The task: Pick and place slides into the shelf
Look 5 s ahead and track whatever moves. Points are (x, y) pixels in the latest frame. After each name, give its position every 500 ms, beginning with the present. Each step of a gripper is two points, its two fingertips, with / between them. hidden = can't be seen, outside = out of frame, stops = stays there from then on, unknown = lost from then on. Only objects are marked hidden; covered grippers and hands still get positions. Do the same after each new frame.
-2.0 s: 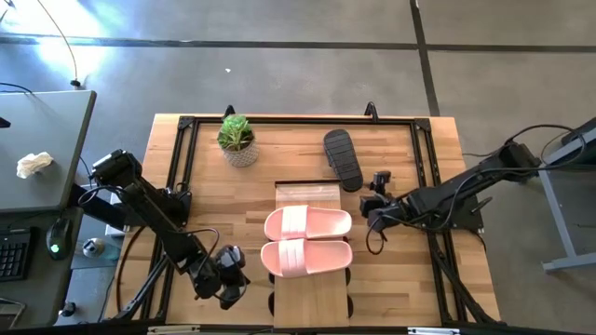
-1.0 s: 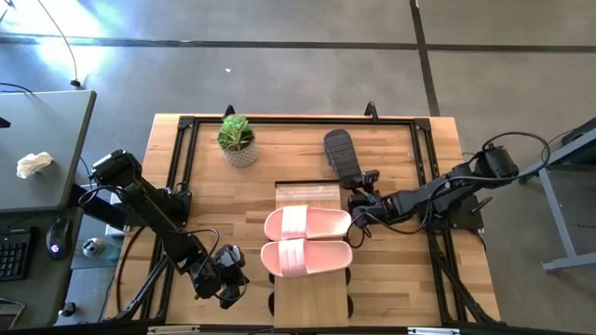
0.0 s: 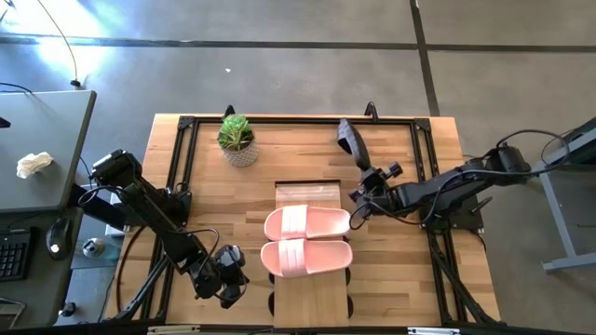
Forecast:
black slide sandal: (355, 148) (355, 147) (358, 137) (355, 126) (341, 125) (321, 144) (292, 161) (270, 170) stops
robot's left gripper: (249, 283)/(249, 283) (250, 281)/(250, 281) (251, 279)/(251, 279) (248, 274)/(248, 274) (238, 232)/(238, 232) (207, 166)/(206, 168) (208, 163)/(206, 166) (213, 173)/(213, 177) (219, 182)/(218, 187) (221, 184)/(222, 189) (231, 182)/(233, 187)
robot's right gripper: (362, 167)/(364, 166) (364, 165)/(366, 164) (373, 155)/(375, 155) (378, 143)/(380, 143) (378, 143)/(379, 142) (369, 157)/(369, 156) (336, 166)/(336, 165) (311, 171)/(311, 169) stops

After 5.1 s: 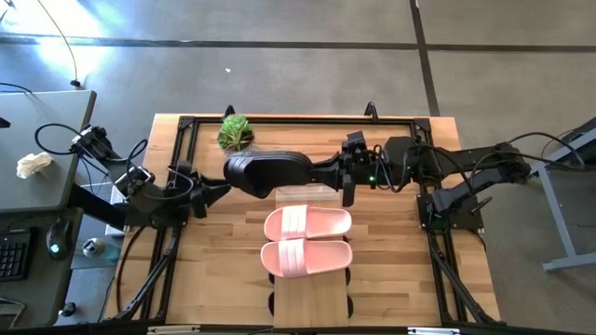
black slide sandal: (268, 172) (268, 174) (267, 174) (265, 173) (265, 174) (267, 180) (268, 183) (268, 181) (269, 180) (271, 181) (286, 174)
robot's right gripper: (306, 170)/(307, 168) (308, 169)/(309, 168) (309, 170)/(309, 168) (309, 167)/(309, 165) (310, 173)/(311, 171) (311, 185)/(312, 178) (312, 188)/(312, 180) (311, 183)/(311, 175) (309, 181)/(310, 168) (310, 177)/(310, 170) (312, 174)/(312, 172)

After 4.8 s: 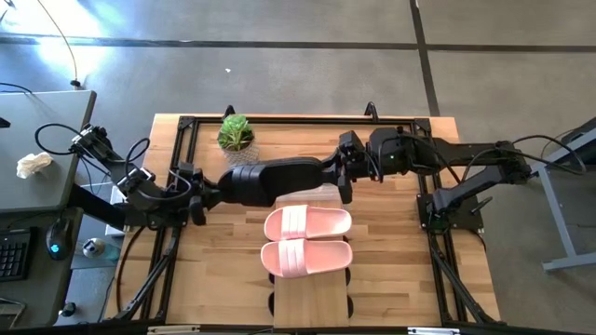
black slide sandal: (271, 181) (308, 165) (346, 149) (361, 170) (376, 191) (387, 207) (381, 207) (374, 207) (369, 210) (363, 213) (358, 215)
robot's left gripper: (234, 188)/(235, 190) (234, 185)/(235, 195) (232, 182)/(232, 194) (232, 182)/(233, 194) (232, 183)/(233, 194) (228, 197)/(234, 208) (241, 208)/(246, 213) (259, 210)/(259, 211) (272, 215)/(272, 215) (275, 221)/(275, 221) (274, 223)/(274, 223)
robot's right gripper: (311, 174)/(312, 171) (317, 165)/(317, 163) (375, 147)/(377, 146) (418, 150)/(419, 149) (414, 178)/(416, 178) (410, 197)/(412, 197) (400, 196)/(402, 196) (398, 202)/(400, 203) (392, 213)/(394, 213) (387, 213)/(389, 214) (383, 218)/(385, 218)

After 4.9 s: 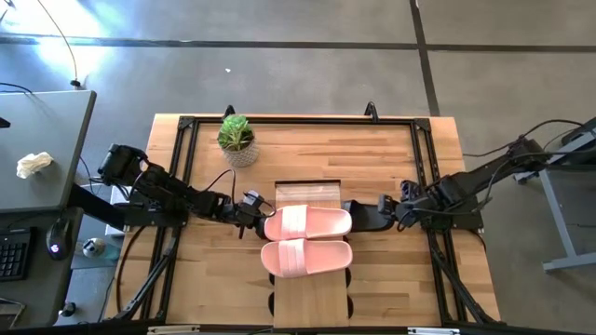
black slide sandal: (359, 216) (357, 213) (355, 210) (353, 208) (352, 208) (353, 210) (354, 211) (353, 212) (353, 213) (351, 213) (347, 212)
robot's right gripper: (385, 216)/(387, 217) (380, 217)/(382, 217) (383, 209)/(385, 210) (384, 204)/(386, 204) (377, 206)/(382, 206) (374, 210)/(383, 210) (380, 211)/(390, 211) (397, 214)/(405, 213) (404, 219)/(404, 219) (396, 223)/(396, 223) (381, 221)/(381, 221)

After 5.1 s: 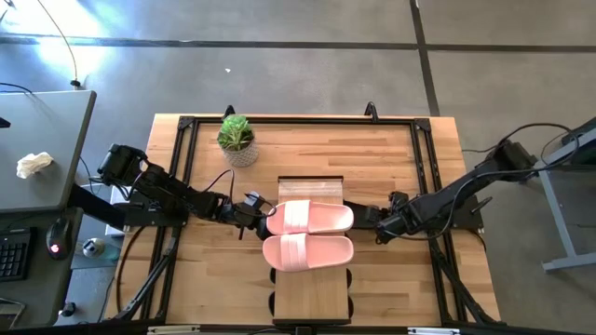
black slide sandal: (346, 212) (331, 212) (329, 212) (327, 212) (325, 212) (323, 212) (321, 212) (319, 212) (315, 212) stops
robot's left gripper: (276, 224)/(276, 224) (276, 223)/(276, 223) (276, 222)/(276, 222) (262, 218)/(262, 218) (251, 239)/(251, 239) (259, 238)/(259, 238) (263, 234)/(263, 234) (268, 236)/(268, 236) (270, 236)/(270, 236) (270, 235)/(270, 235) (266, 238)/(266, 239)
robot's right gripper: (380, 219)/(380, 219) (370, 213)/(370, 213) (365, 212)/(365, 212) (367, 212)/(367, 212) (376, 212)/(376, 212) (368, 209)/(368, 209) (362, 209)/(362, 209) (355, 213)/(355, 213) stops

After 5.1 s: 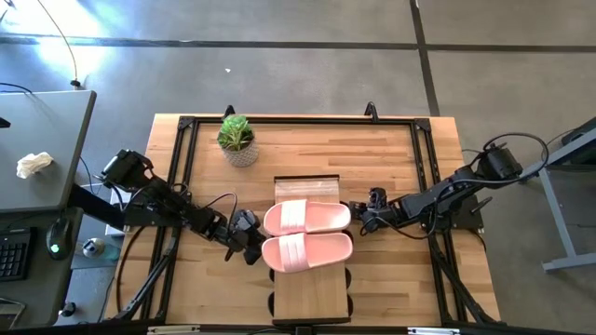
robot's left gripper: (266, 240)/(266, 240) (265, 240)/(265, 240) (252, 232)/(252, 232) (232, 237)/(232, 237) (225, 231)/(224, 231) (196, 167)/(196, 168) (148, 136)/(148, 136) (142, 137)/(142, 137) (143, 142)/(143, 142) (199, 185)/(199, 185) (219, 201)/(219, 201)
robot's right gripper: (353, 210)/(353, 210) (366, 209)/(366, 209) (380, 212)/(380, 212) (404, 254)/(404, 254) (371, 292)/(371, 292) (379, 179)/(379, 179) (437, 142)/(437, 142) (457, 142)/(457, 142) (459, 143)/(459, 143) (414, 173)/(414, 173) (401, 182)/(401, 182)

